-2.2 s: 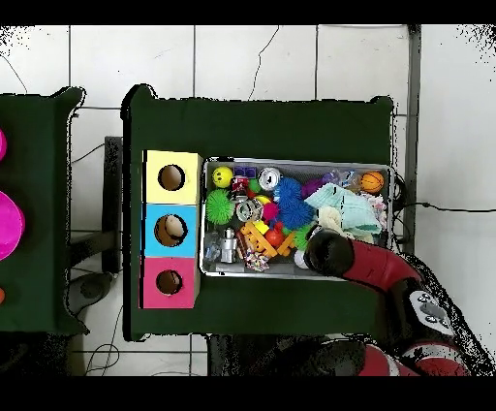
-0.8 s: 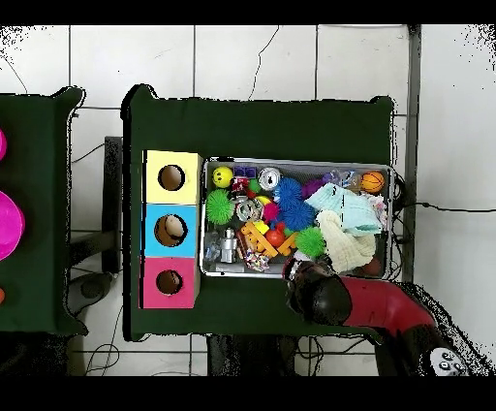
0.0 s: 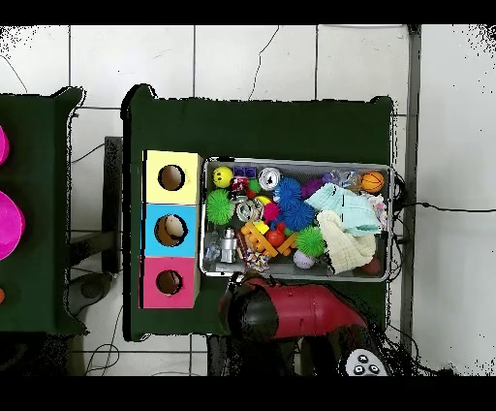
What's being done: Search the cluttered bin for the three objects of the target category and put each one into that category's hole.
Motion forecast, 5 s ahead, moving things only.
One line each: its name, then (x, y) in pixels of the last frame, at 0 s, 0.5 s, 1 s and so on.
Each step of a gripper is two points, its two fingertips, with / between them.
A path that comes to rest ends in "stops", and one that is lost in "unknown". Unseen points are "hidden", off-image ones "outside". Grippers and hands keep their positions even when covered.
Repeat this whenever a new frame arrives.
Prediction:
yellow plush toy: hidden hidden hidden (202, 289) (192, 291) (184, 294) (177, 299) (176, 298) (176, 298) hidden hidden
gripper: (258, 276)/(259, 276) (245, 283)/(247, 283) (225, 281)/(227, 282) (204, 285)/(206, 285) (196, 287)/(198, 287) (190, 289)/(192, 289) (182, 296)/(183, 296) stops

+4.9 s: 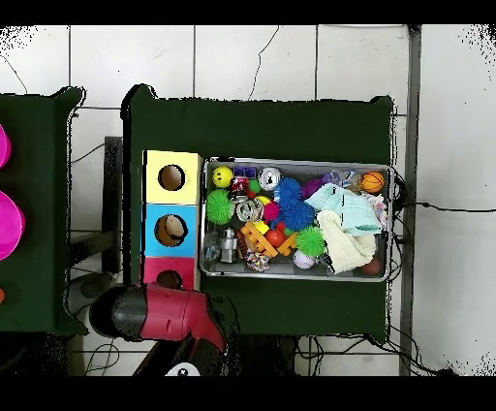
gripper: (182, 295)/(184, 295) (182, 294)/(183, 295) (177, 278)/(178, 278) (181, 269)/(182, 270) (191, 266)/(193, 267) (188, 271)/(189, 272) (183, 269)/(185, 270) (181, 267)/(183, 268) (175, 265)/(189, 271) stops

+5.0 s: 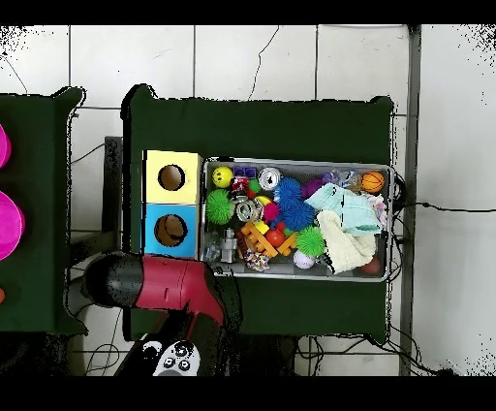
gripper: (173, 265)/(188, 271) (172, 264)/(186, 270) (169, 262)/(185, 269) (178, 258)/(193, 266) (186, 257)/(201, 265) (188, 264)/(203, 272) (178, 277)/(193, 284) (168, 283)/(183, 289) (175, 276)/(189, 282) stops

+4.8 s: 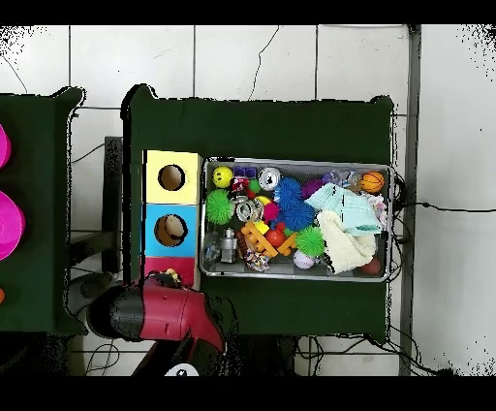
gripper: (176, 276)/(190, 282) (181, 273)/(195, 279) (178, 286)/(193, 293) (181, 289)/(197, 297) (193, 283)/(207, 291) (191, 279)/(206, 287) (192, 276)/(206, 283) (188, 279)/(202, 286) (175, 283)/(189, 289) (182, 281)/(196, 287) (188, 279)/(201, 285)

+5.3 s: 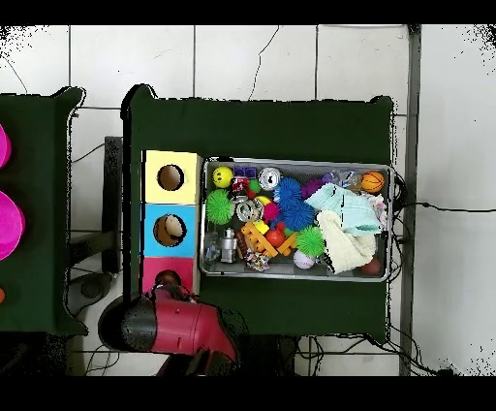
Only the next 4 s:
gripper: (182, 285)/(196, 291) (172, 297)/(188, 304) (209, 279)/(223, 288) (254, 278)/(267, 287) (256, 280)/(270, 287) stops

